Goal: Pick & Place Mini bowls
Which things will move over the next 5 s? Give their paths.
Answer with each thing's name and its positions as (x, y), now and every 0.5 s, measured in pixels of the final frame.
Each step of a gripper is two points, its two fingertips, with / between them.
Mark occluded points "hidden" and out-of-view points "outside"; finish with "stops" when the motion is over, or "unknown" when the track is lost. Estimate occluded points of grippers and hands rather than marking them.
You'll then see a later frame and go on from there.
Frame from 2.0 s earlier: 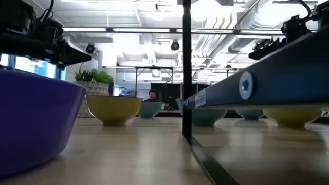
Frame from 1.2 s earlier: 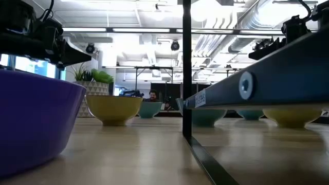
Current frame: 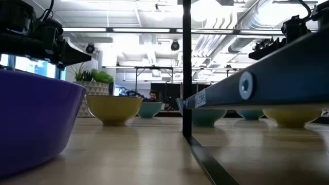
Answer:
teal bowl: (203, 112) (203, 112) (203, 112) (203, 112) (203, 112) (203, 112) (203, 112) (203, 112) (203, 112) (203, 112) (205, 105)
robot's right gripper: (250, 66)/(250, 66) (250, 66)/(250, 66) (250, 66)/(250, 66) (250, 59)/(250, 59) (260, 22)/(260, 22) (233, 40)/(233, 40) (230, 69)/(230, 69) (218, 81)/(219, 83) (221, 95)/(218, 94) (229, 115)/(220, 110) (221, 128)/(215, 124)

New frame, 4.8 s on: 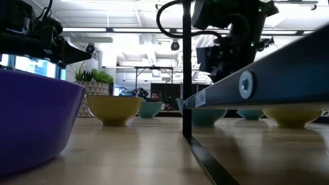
teal bowl: (203, 112) (208, 95) (221, 75) (265, 46) (291, 31) (290, 31) (296, 28) (297, 30) (295, 32) stops
robot's right gripper: (227, 129)/(218, 122) (215, 126)/(215, 125) (226, 77)/(226, 77) (277, 30)/(275, 31) outside outside outside outside outside outside (237, 6)/(236, 7)

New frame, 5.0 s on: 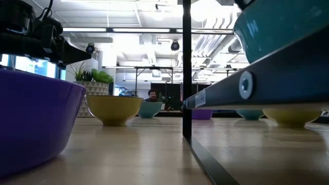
yellow bowl: (114, 109) (114, 109) (114, 109) (114, 109) (114, 109) (114, 109) (114, 109) (114, 109) (114, 109) (114, 109) (129, 89)
robot's left gripper: (91, 57)/(91, 57) (91, 57)/(91, 57) (91, 56)/(91, 56) (92, 56)/(92, 56) (88, 48)/(88, 48) (88, 69)/(88, 69) (91, 64)/(91, 64) (102, 72)/(102, 69) (109, 88)/(110, 80) (107, 111)/(110, 106) (119, 101)/(119, 100)
robot's right gripper: (237, 6)/(236, 7) (222, 26)/(222, 26) (213, 45)/(213, 46) (210, 53)/(210, 53) (213, 40)/(213, 40) (213, 41)/(213, 41) (213, 44)/(213, 44) (213, 46)/(213, 46) (212, 46)/(212, 46) (213, 51)/(213, 51) (213, 53)/(213, 53)

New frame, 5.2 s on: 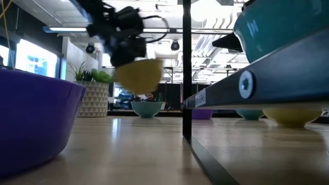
yellow bowl: (138, 76) (170, 92) (190, 105) (191, 111) (191, 111) (191, 111) (191, 111) (201, 92) (212, 73) (247, 42) hidden
robot's left gripper: (141, 86)/(141, 86) (177, 98)/(177, 98) (181, 110)/(181, 110) (166, 98)/(168, 96) (152, 74)/(152, 74) (143, 60)/(143, 59) (140, 63)/(140, 63) (139, 66)/(139, 66) (139, 65)/(139, 65) (139, 65)/(139, 65) (139, 62)/(139, 62)
robot's right gripper: (213, 53)/(213, 53) (213, 56)/(213, 56) (213, 57)/(213, 57) (214, 58)/(214, 58) (211, 61)/(211, 61) (218, 66)/(216, 68) (216, 111)/(207, 106) (216, 130)/(207, 125) (212, 119)/(211, 118) (260, 46)/(259, 47) outside

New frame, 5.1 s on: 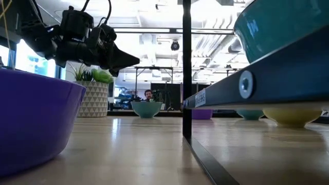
teal bowl: (294, 32) (294, 32) (294, 32) (294, 32) (294, 32) (294, 28) (295, 24) (298, 20) (301, 17) (302, 16) (295, 21)
robot's right gripper: outside outside outside outside outside (299, 72)/(286, 84) (295, 65)/(282, 84) (286, 60)/(272, 85) (294, 35)/(278, 69) (307, 61)/(289, 90) (277, 70)/(275, 74)

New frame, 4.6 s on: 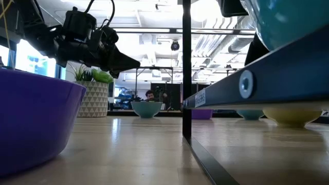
teal bowl: (302, 16) (293, 22) (284, 27) (280, 30) stops
robot's right gripper: (300, 64)/(286, 87) (268, 63)/(266, 68) (267, 72)/(266, 75) (271, 26)/(266, 48) outside outside outside outside outside (219, 73)/(219, 73) (215, 95)/(221, 97)

